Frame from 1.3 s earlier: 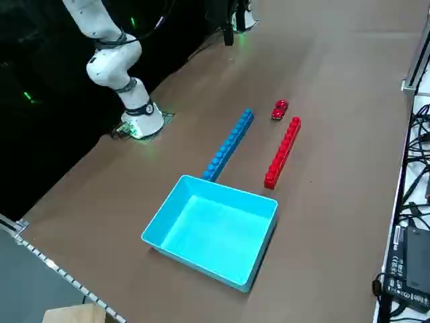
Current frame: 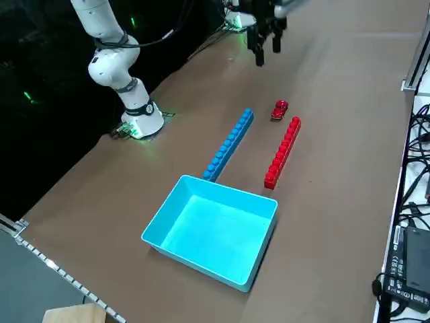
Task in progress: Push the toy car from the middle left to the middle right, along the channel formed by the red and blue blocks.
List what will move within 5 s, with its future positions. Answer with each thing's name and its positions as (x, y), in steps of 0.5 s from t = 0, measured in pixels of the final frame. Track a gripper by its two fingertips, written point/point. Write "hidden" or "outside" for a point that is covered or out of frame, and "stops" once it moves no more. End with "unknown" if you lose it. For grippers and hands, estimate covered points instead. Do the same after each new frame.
red toy car: (279, 110) (279, 110) (279, 110) (279, 109) (279, 109) (278, 109) (279, 107) (280, 105) (282, 102) (285, 98) (287, 96)
gripper: (258, 63)/(275, 50) (270, 83)/(290, 75) (275, 92)/(295, 89) (275, 99)/(293, 99) (271, 105)/(287, 107) (271, 107)/(285, 108) (273, 108)/(285, 109) (276, 105)/(285, 106) (277, 102)/(287, 103) (279, 99)/(288, 100) (283, 95)/(292, 95)

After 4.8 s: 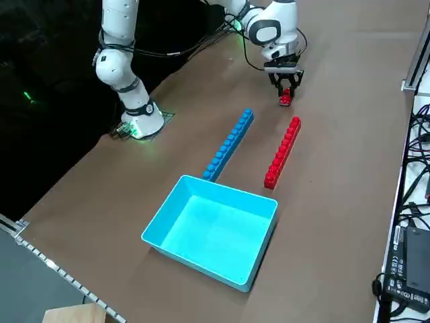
red toy car: (286, 96) (288, 95) (289, 93) (287, 98) (274, 129) (255, 173) (249, 187) stops
gripper: (282, 95)/(291, 96) (283, 93)/(293, 93) (284, 91)/(295, 91) (285, 82)/(306, 82) (286, 63)/(309, 61) (283, 62)/(308, 59) (275, 61)/(300, 54) (265, 60)/(284, 47) (258, 59)/(269, 44) (253, 50)/(264, 35) (236, 43)/(250, 29)

